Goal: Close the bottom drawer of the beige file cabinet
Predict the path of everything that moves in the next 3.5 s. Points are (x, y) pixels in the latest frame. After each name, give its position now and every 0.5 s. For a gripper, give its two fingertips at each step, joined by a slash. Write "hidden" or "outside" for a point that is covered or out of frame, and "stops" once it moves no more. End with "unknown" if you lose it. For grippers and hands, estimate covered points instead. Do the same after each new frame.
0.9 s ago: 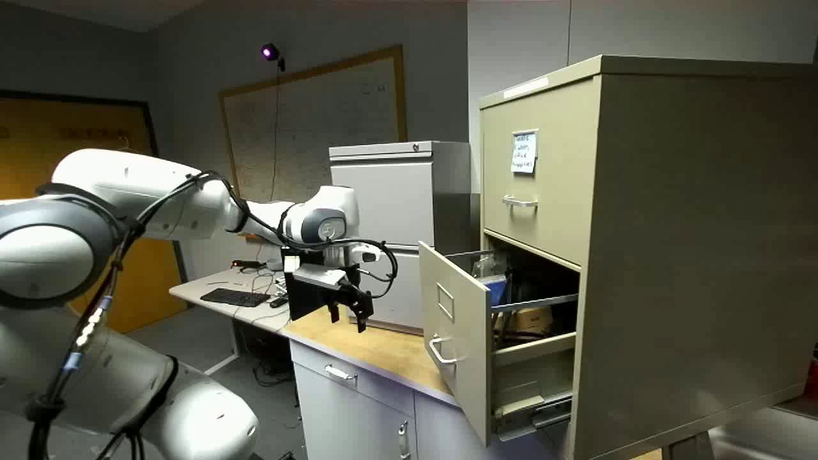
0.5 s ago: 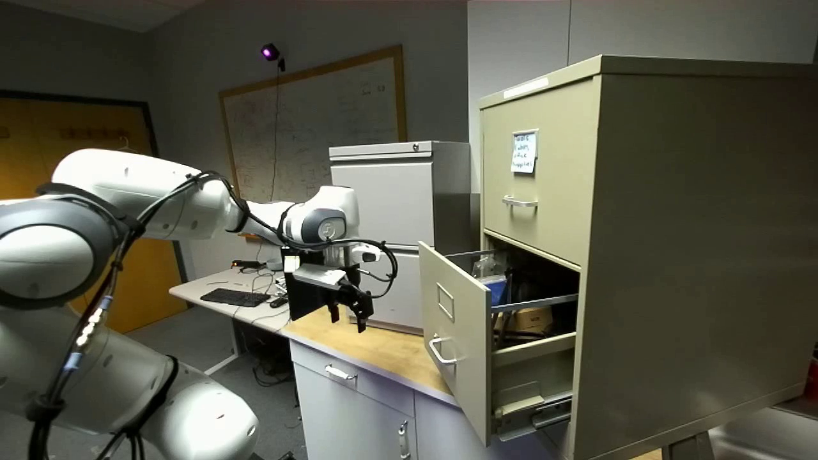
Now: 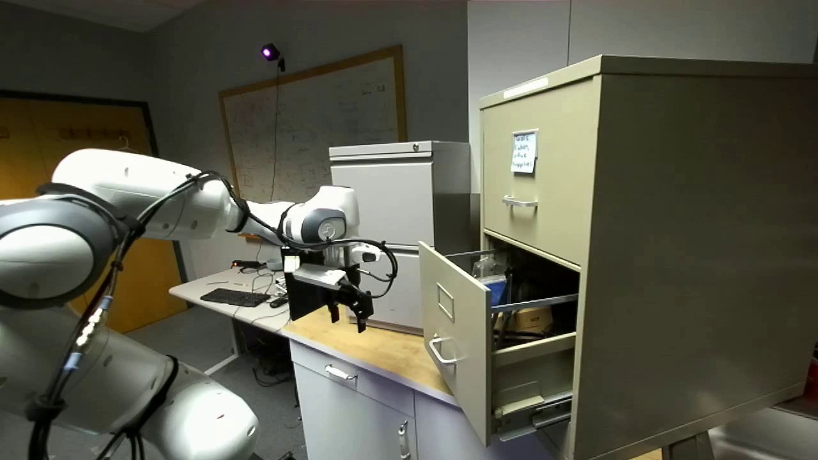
beige file cabinet drawer: (496, 335) (496, 335) (497, 334) (499, 334) (505, 332) (511, 329) (517, 326) (521, 325)
gripper: (362, 332)/(337, 322) (373, 326)/(353, 315) (397, 323)/(391, 316) (429, 314)/(429, 313) (445, 316)/(445, 316) (457, 320)/(457, 319) (470, 336)/(470, 336) (467, 346)/(467, 346)

